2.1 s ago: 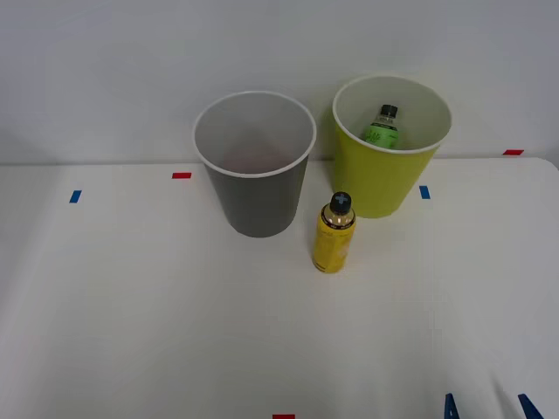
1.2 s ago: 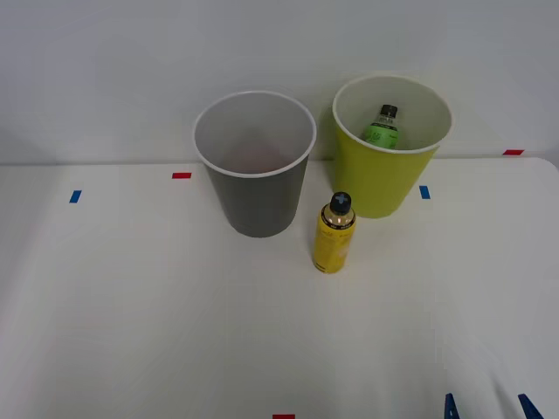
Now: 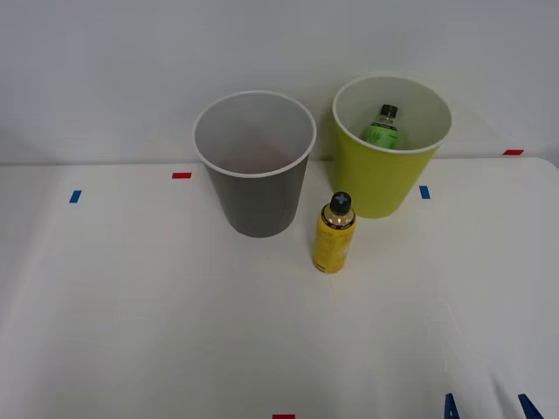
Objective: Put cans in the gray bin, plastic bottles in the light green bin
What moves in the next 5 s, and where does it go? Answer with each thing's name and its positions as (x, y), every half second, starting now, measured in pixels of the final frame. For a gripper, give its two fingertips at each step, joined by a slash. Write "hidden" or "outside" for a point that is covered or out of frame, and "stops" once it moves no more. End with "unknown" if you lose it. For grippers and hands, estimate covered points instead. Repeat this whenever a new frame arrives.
robot's right gripper: (453, 399)/(519, 399) (453, 399)/(519, 399) (450, 401)/(517, 401) (431, 383)/(491, 372) (392, 331)/(455, 310) (358, 293)/(415, 268) (324, 266)/(376, 241) (305, 239)/(355, 218) (294, 222)/(343, 204) (294, 219)/(344, 202) (309, 212)/(337, 202)

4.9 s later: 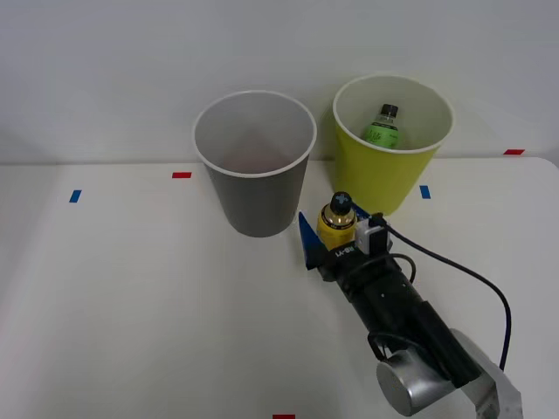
yellow-label plastic bottle: (335, 234) (334, 229) (334, 230) (356, 206) (379, 182) (401, 145) (422, 64) (425, 43) (419, 38) (413, 44) (398, 75)
robot's right gripper: (303, 215)/(341, 201) (322, 207)/(331, 204) (322, 208)/(332, 204) (337, 223)/(348, 219) (356, 194)/(368, 191) (397, 108)/(408, 108) (423, 17)/(434, 20) outside/(450, 1) outside (417, 4)/(427, 7) (411, 12)/(424, 15)

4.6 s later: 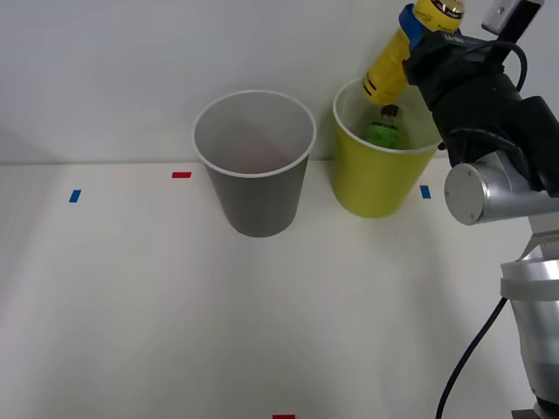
yellow-label plastic bottle: (412, 45) (394, 83) (377, 120) (360, 156) stops
robot's right gripper: (417, 6)/(427, 8) (405, 12)/(428, 17) (381, 10)/(423, 21) (381, 5)/(424, 15) (408, 78)/(452, 83) (430, 170)/(476, 172) (437, 219)/(486, 219) (440, 273)/(492, 269) (429, 314)/(482, 308) (436, 360)/(490, 354) (414, 384)/(465, 375)

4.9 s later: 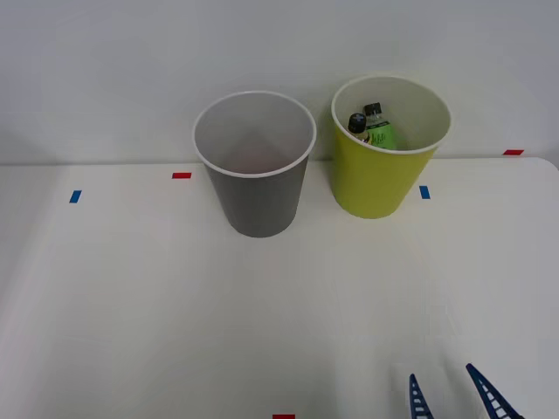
robot's right gripper: (415, 379)/(466, 370) (428, 403)/(481, 397) (422, 415)/(483, 409) stops

